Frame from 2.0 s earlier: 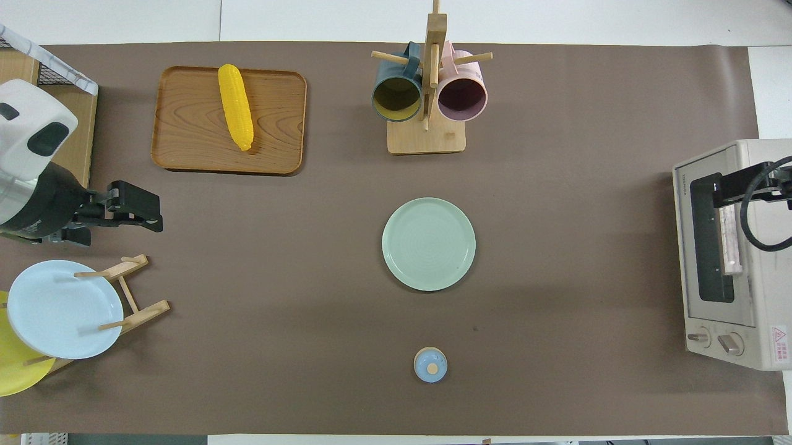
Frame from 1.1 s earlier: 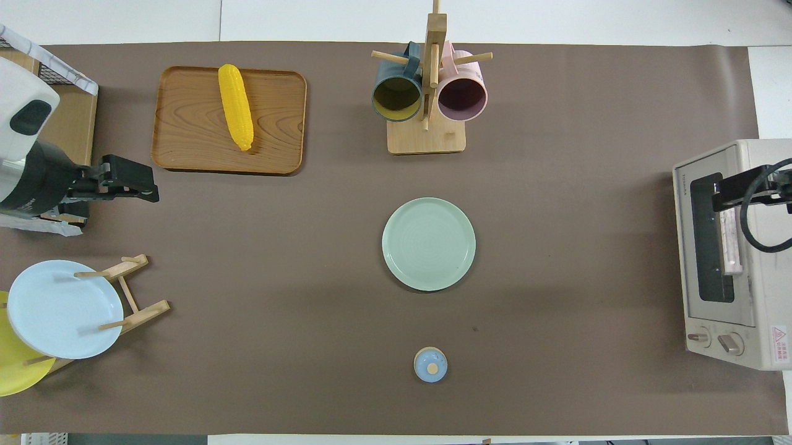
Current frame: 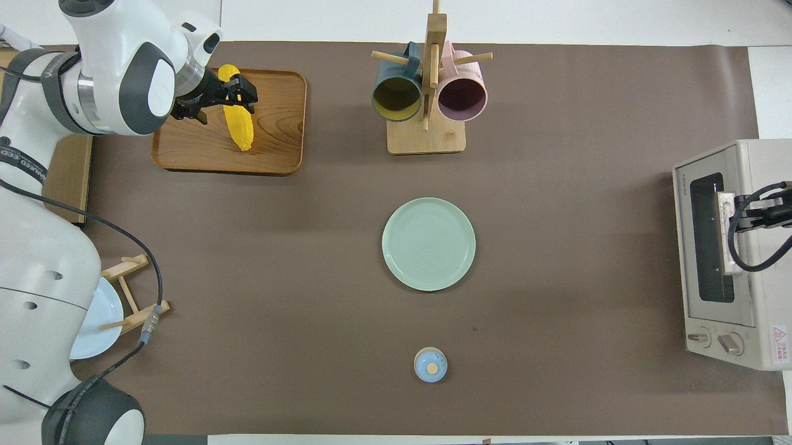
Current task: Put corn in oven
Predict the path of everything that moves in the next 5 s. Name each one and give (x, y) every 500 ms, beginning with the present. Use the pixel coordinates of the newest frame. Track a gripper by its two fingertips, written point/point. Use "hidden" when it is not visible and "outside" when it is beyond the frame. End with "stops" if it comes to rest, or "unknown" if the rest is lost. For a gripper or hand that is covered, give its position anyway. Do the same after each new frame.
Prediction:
yellow corn cob: (235, 108) (235, 108) (235, 108) (235, 108) (235, 106) (251, 131) (367, 226) (424, 263) (434, 258) (434, 255) (433, 247)
oven door with glass window: (714, 235) (714, 235) (714, 235) (714, 235) (714, 235) (695, 236) (666, 238) (649, 240) (642, 242) stops
robot's left gripper: (246, 103)/(202, 113) (240, 94)/(197, 102) (247, 95)/(205, 103) (244, 95)/(209, 102) (242, 94)/(219, 100) (258, 114)/(231, 124) (376, 211)/(349, 221) (438, 246)/(413, 254) (440, 238)/(416, 244) (442, 237)/(417, 242) (441, 224)/(397, 234)
robot's right gripper: (737, 223)/(736, 223) (719, 227)/(719, 227) (738, 239)/(737, 239) (737, 244)/(736, 244) (734, 245)/(733, 245) (697, 245)/(697, 245) (635, 240)/(634, 240) (607, 239)/(607, 239) (594, 241)/(594, 241) (591, 243)/(591, 243) (572, 243)/(570, 243)

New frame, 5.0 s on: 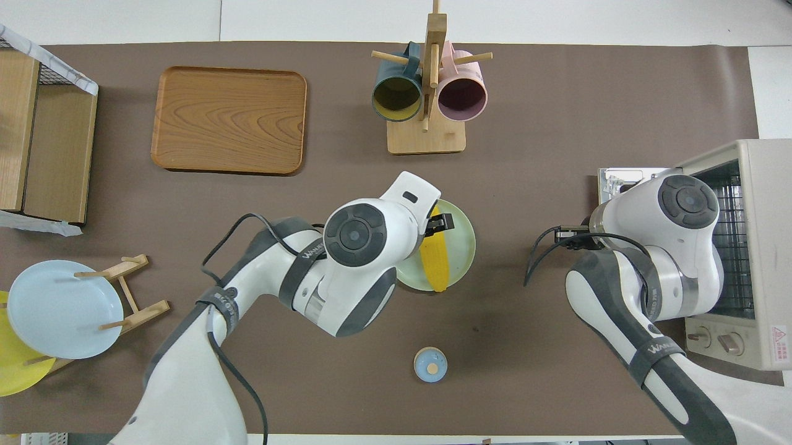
yellow corn cob: (433, 246) (433, 246) (433, 246) (434, 246) (437, 248) (506, 241) (643, 241) hidden hidden hidden (709, 230)
light green plate: (428, 244) (428, 244) (428, 244) (429, 244) (435, 248) (503, 242) (631, 240) hidden hidden hidden (709, 229)
robot's left gripper: (437, 220)/(393, 231) (291, 164)/(239, 183) (182, 188)/(122, 201) (170, 221)/(106, 231) (172, 221)/(108, 230) (163, 213)/(95, 221) stops
robot's right gripper: (573, 243)/(569, 243) (536, 228)/(499, 228) (392, 235)/(345, 232) (394, 242)/(359, 242) (394, 248)/(392, 248) (453, 241)/(452, 241) (588, 230)/(587, 230) (652, 229)/(651, 230) (660, 233)/(658, 233) (669, 220)/(645, 222) (574, 226)/(574, 226)

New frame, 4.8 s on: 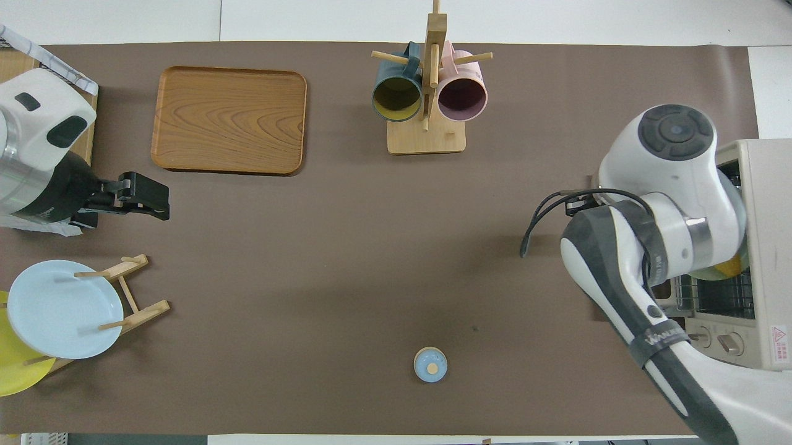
light green plate: (709, 229) (709, 229) (709, 229) (721, 229) hidden (742, 229) stops
oven door with glass window: (641, 242) (641, 242) (643, 241) (679, 238) (709, 235) stops
robot's right gripper: (590, 218)/(589, 218) (576, 236)/(575, 236) (595, 236)/(594, 236) (643, 228)/(643, 229) (731, 223)/(731, 224) (747, 208)/(725, 210) (764, 205)/(699, 212) (767, 211)/(701, 219) (774, 206)/(704, 215) (789, 203)/(720, 209) outside/(728, 209)

